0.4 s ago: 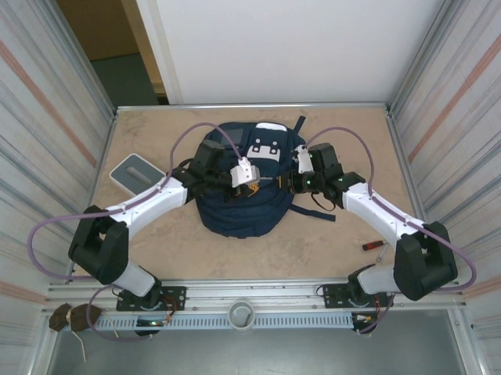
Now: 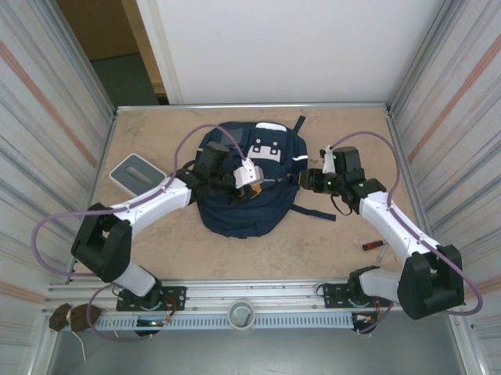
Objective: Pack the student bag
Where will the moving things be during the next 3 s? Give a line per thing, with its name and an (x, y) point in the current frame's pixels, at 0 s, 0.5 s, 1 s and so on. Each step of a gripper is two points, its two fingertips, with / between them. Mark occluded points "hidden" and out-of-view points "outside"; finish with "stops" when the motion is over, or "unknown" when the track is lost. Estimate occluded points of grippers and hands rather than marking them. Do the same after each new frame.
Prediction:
robot's left gripper: (260, 190)/(261, 191) (274, 177)/(278, 190) (176, 156)/(204, 164) (150, 176)/(178, 177) (153, 173)/(180, 176) stops
robot's right gripper: (302, 178)/(312, 179) (315, 174)/(330, 178) (333, 165)/(364, 169) (343, 187)/(372, 191) (335, 174)/(362, 176) stops

